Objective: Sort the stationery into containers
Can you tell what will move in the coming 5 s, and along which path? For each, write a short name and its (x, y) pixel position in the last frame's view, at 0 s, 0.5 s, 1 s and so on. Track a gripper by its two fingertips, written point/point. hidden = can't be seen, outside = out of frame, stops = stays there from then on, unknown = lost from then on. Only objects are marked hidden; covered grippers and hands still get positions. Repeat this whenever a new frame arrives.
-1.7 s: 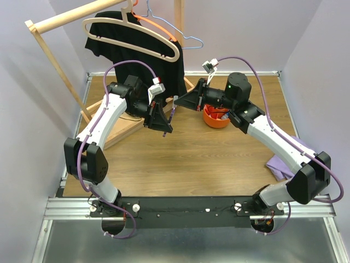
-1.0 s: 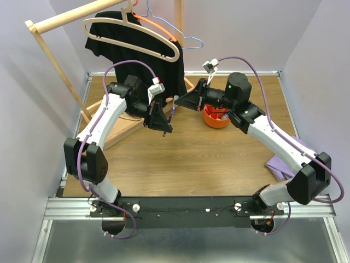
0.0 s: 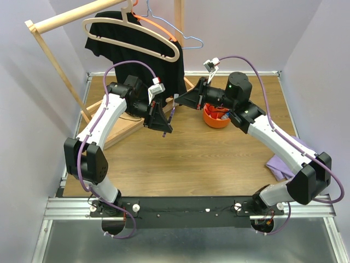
purple pen with clear cap: (170, 116) (170, 115) (171, 114) (170, 113) (169, 112) (168, 110) (167, 109) (168, 106) (168, 105) (168, 105) (165, 104)
robot's left gripper: (173, 130)/(172, 131) (173, 130)/(173, 130) (173, 128)/(173, 128) (174, 125)/(173, 126) (173, 124)/(173, 124) (171, 122)/(171, 122) (170, 120)/(170, 121) (169, 119)/(169, 119) (172, 118)/(172, 119) (170, 115)/(170, 116) (166, 114)/(166, 115)
robot's right gripper: (175, 100)/(176, 100) (175, 100)/(176, 99) (175, 100)/(176, 99) (175, 100)/(175, 100) (173, 98)/(173, 98) (173, 97)/(174, 97) (173, 96)/(174, 97) (173, 96)/(174, 96) (174, 98)/(174, 98) (172, 98)/(173, 98) (167, 98)/(168, 98)

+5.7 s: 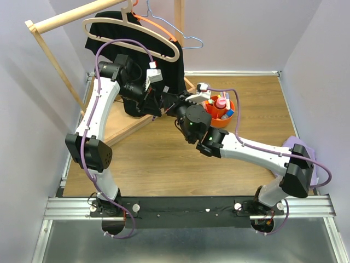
purple pen with clear cap: (160, 104) (159, 103) (159, 105) (160, 103) (154, 94) (149, 89) (151, 90) (157, 92) (159, 92) stops
robot's left gripper: (163, 113)/(163, 114) (162, 112)/(162, 113) (158, 112)/(159, 113) (157, 111)/(157, 113) (158, 103)/(158, 104) (150, 95)/(150, 96) (152, 97)/(152, 97) (159, 100)/(159, 101) (163, 102)/(163, 102) (162, 98)/(162, 98) (162, 97)/(162, 98)
robot's right gripper: (162, 98)/(162, 99) (159, 101)/(159, 102) (154, 111)/(162, 110) (155, 124)/(168, 120) (167, 145)/(180, 136) (187, 94)/(197, 89) (169, 95)/(173, 88) (161, 88)/(164, 82) (156, 86)/(158, 82) (158, 87)/(161, 83) (161, 83)/(161, 83)

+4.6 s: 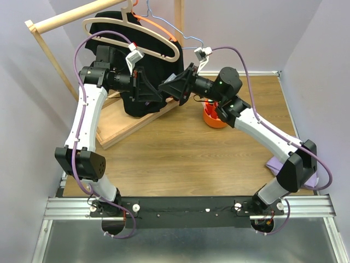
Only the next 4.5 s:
purple pen with clear cap: (161, 89) (160, 89) (176, 94) (194, 103) (207, 110) stops
robot's left gripper: (162, 97)/(162, 98) (162, 97)/(162, 98) (162, 98)/(161, 108) (148, 110)/(158, 121) (146, 107)/(158, 116) (147, 104)/(158, 113) (147, 104)/(159, 112) (147, 103)/(158, 112) (133, 100)/(149, 106) (123, 113)/(140, 115)
robot's right gripper: (159, 86)/(161, 83) (161, 83)/(161, 83) (171, 90)/(171, 90) (201, 103)/(201, 103) (209, 106)/(209, 106) (209, 106)/(209, 106) (209, 106)/(210, 106) (205, 111)/(214, 103) (231, 92)/(249, 91) (249, 109)/(268, 114)

